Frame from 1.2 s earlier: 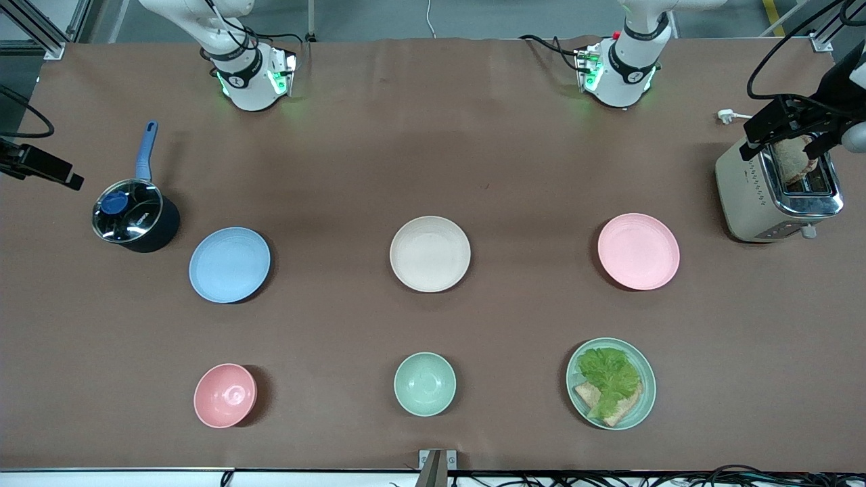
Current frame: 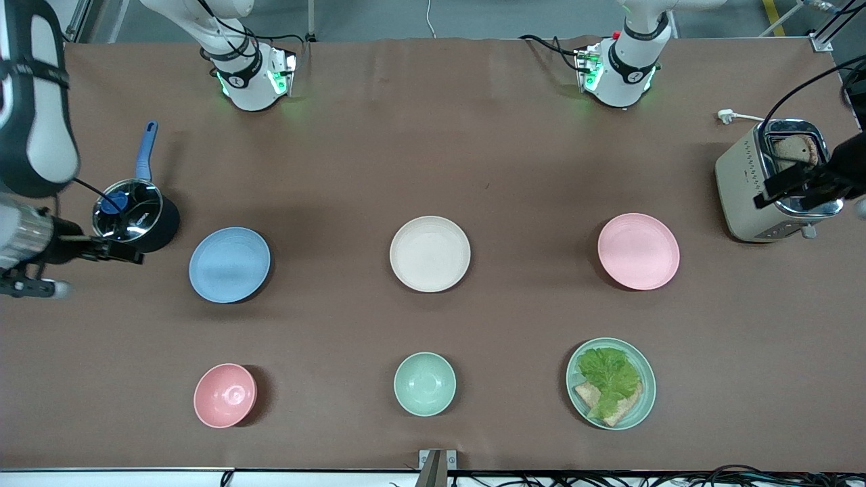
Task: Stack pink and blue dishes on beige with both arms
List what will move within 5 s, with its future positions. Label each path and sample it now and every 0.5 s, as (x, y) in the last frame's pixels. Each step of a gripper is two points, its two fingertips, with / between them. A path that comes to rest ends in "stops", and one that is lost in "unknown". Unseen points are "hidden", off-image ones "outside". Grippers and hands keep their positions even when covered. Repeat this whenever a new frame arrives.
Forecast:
blue plate: (230, 265) (230, 265) (230, 265) (228, 265) (225, 265) (229, 266) (248, 265) (285, 261) (331, 260) (367, 256) (406, 249)
pink plate: (639, 252) (639, 252) (639, 252) (638, 252) (636, 253) (572, 253) (498, 248) (424, 237) (429, 249) stops
robot's left gripper: (757, 206)/(800, 207) (701, 242)/(735, 246) (675, 244)/(700, 247) (664, 248)/(683, 249) (673, 251)/(675, 251) (637, 255)/(638, 256) (538, 245)/(539, 245) (461, 238)/(462, 238) (466, 249)/(467, 249) (458, 255)/(484, 257) (573, 250)/(617, 246)
robot's right gripper: (100, 257)/(140, 259) (157, 264)/(186, 265) (188, 263)/(208, 262) (206, 255)/(212, 255) (194, 258)/(195, 258) (170, 252)/(171, 252) (214, 250)/(216, 250) (245, 246)/(248, 247) (295, 246)/(297, 246) (323, 241)/(324, 241) (375, 232)/(377, 232)

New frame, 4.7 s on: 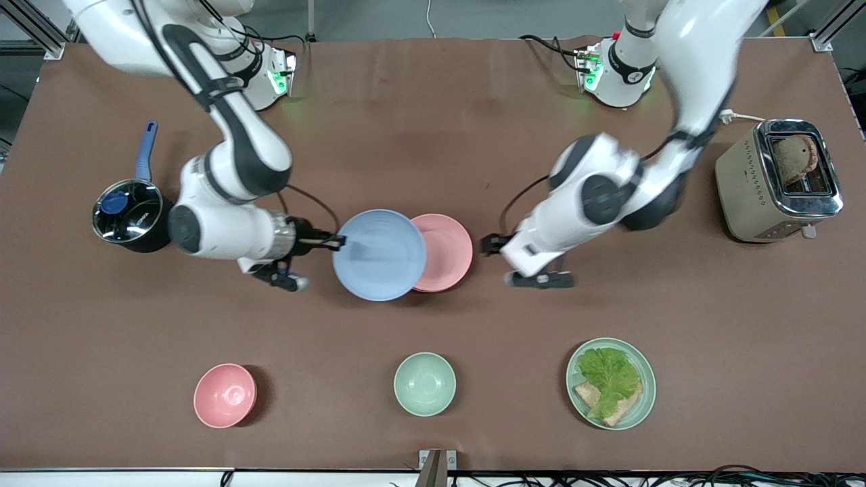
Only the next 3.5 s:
blue plate: (379, 254) (428, 245) stops
robot's left gripper: (487, 253)/(525, 254) (637, 237)/(687, 235) (730, 179)/(788, 175) (767, 164)/(828, 159) (775, 157)/(837, 152) (770, 156)/(831, 152) (762, 157)/(823, 153) (762, 156)/(824, 155)
robot's right gripper: (342, 239)/(344, 240) (392, 231)/(394, 231) (393, 233)/(397, 234) (368, 236)/(389, 241) (212, 216)/(256, 226) (40, 186)/(95, 198) (11, 173)/(71, 181) (16, 173)/(75, 181)

